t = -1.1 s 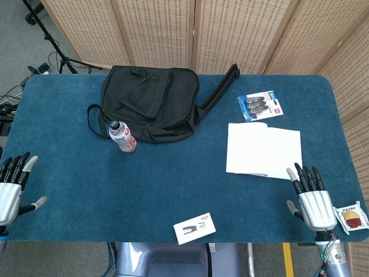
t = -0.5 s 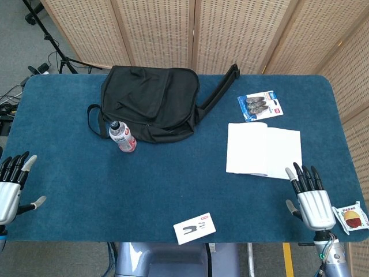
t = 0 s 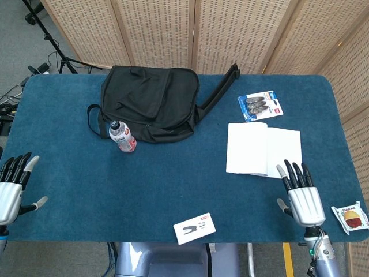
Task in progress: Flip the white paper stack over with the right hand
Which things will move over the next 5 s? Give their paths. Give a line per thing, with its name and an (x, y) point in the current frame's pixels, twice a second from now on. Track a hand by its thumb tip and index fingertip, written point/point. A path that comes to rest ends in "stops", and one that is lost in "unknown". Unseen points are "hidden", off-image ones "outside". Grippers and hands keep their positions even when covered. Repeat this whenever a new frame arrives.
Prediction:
white notebook with yellow spine: (265, 151) (265, 151) (265, 151) (265, 151) (265, 151) (265, 151) (265, 151) (265, 151) (265, 150) (268, 145) (272, 142)
right robot hand: (278, 200)/(278, 166) (259, 191)/(259, 156) (246, 185)/(246, 151) (242, 182)/(242, 149) (246, 177)/(247, 144) (250, 175)/(252, 143) (252, 175)/(254, 143) (251, 175)/(254, 143) (251, 174)/(255, 143) (256, 168)/(259, 142) (261, 165)/(267, 140)

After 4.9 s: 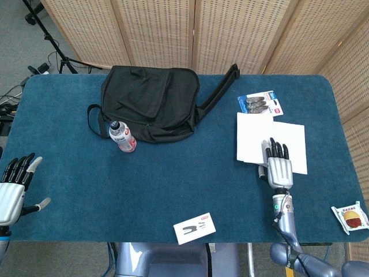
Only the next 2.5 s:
white notebook with yellow spine: (271, 143) (276, 140) (282, 139) (288, 138) (289, 142) (289, 145)
right robot hand: (260, 166)/(265, 141) (266, 162)/(274, 138) (272, 161)/(285, 136) (280, 160)/(297, 134) (296, 154)/(314, 131) (306, 158)/(323, 132)

